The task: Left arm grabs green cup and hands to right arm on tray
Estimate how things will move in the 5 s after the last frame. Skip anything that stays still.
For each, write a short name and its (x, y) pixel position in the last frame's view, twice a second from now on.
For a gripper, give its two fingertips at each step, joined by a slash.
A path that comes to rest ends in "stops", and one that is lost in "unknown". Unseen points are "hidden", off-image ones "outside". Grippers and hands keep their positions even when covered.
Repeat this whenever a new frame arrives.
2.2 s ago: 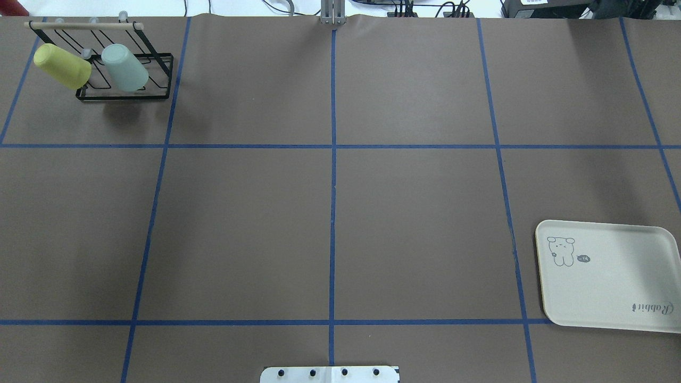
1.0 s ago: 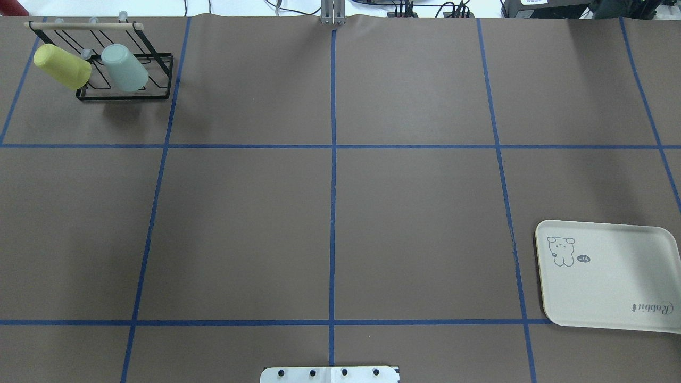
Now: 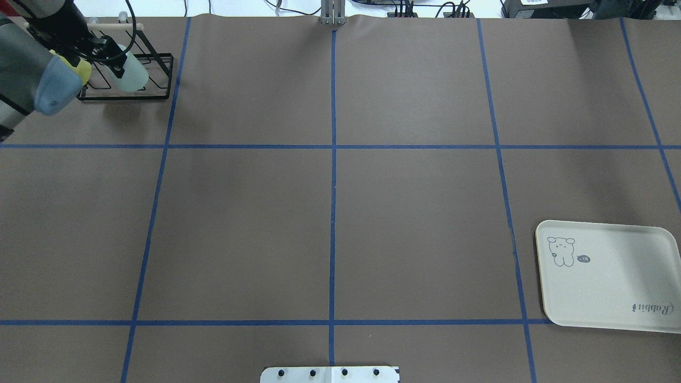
pale green cup: (124, 67) (124, 67) (124, 67) (124, 67) (126, 68) (110, 47) (97, 34) (110, 39) (151, 44) (194, 45) (237, 45)
robot's left gripper: (78, 64)/(119, 75) (96, 61)/(135, 72) (99, 59)/(138, 69) (101, 56)/(139, 67) (106, 59)/(137, 67) (91, 36)/(120, 44) (67, 17)/(101, 25) (83, 32)/(120, 31) (124, 48)/(159, 32) (171, 55)/(203, 28) (216, 57)/(243, 22)
robot's right gripper: outside outside outside outside outside outside outside (676, 133)/outside (636, 106)/(674, 104) (579, 96)/(613, 105) (537, 105)/(566, 120)

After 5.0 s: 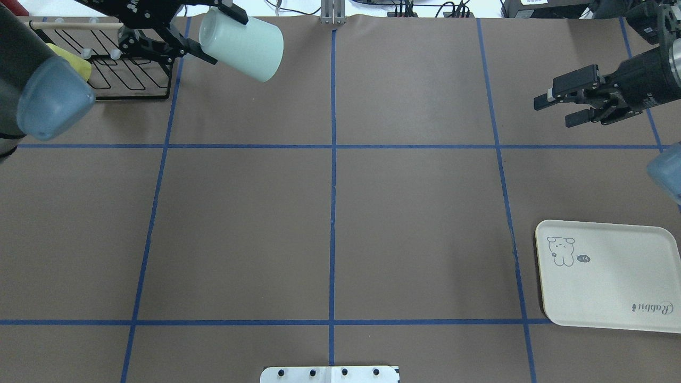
pale green cup: (242, 45) (274, 64) (307, 83) (340, 103) (361, 120) (374, 135) (383, 143) (390, 148) (397, 156) (391, 162) (404, 161)
robot's left gripper: (222, 59)/(249, 24) (278, 90)/(298, 51) (306, 107)/(316, 61) (326, 130)/(332, 81) (345, 147)/(350, 96) (356, 166)/(362, 115) (365, 171)/(371, 119) (370, 170)/(375, 118) (374, 175)/(380, 123) (366, 182)/(374, 114) (338, 173)/(345, 102)
robot's right gripper: (535, 106)/(563, 121) (513, 113)/(535, 133) (480, 110)/(495, 139) (440, 118)/(447, 155) (412, 138)/(412, 178) (406, 144)/(400, 185) (404, 152)/(397, 191) (401, 170)/(395, 194) (397, 181)/(395, 187) (398, 181)/(397, 184) (409, 180)/(408, 182)

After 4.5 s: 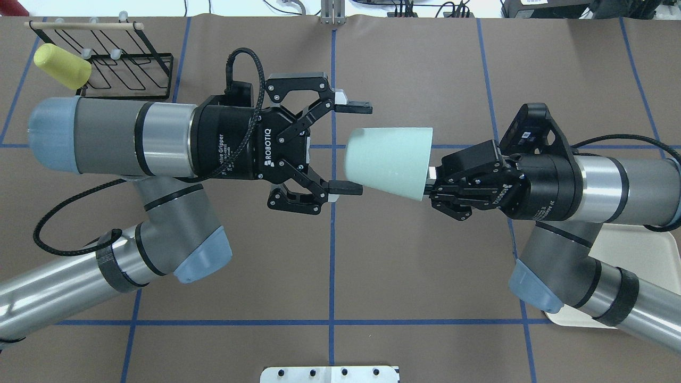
pale green cup: (390, 162) (404, 161) (456, 170) (511, 173) (553, 151) (595, 130) (615, 141) (628, 182) (629, 214) (629, 235) (631, 254)
robot's left gripper: (367, 182)/(374, 114) (340, 174)/(347, 102) (273, 146)/(282, 87) (238, 110)/(255, 60) (233, 104)/(253, 57) (231, 103)/(251, 55) (229, 103)/(250, 56) (219, 106)/(239, 61) stops
robot's right gripper: (398, 181)/(397, 184) (408, 180)/(407, 182) (459, 195)/(458, 196) (531, 182)/(531, 183) (594, 147)/(594, 148) (614, 121)/(615, 122) (629, 148)/(630, 148) (644, 182)/(646, 182) (648, 213)/(650, 213) (645, 241)/(647, 241) (648, 259)/(650, 259)

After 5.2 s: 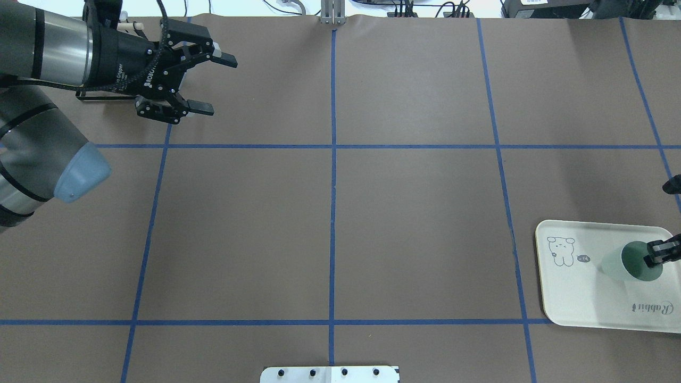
robot's left gripper: (215, 108)/(236, 64) (215, 107)/(236, 64) (193, 96)/(213, 52) (101, 90)/(121, 61) outside/(20, 69) outside outside outside stops
robot's right gripper: (648, 261)/(650, 261) (646, 264)/(650, 263) (641, 243)/(679, 239) (673, 186)/outside (679, 154)/outside (673, 136)/outside (680, 136)/outside outside outside stops

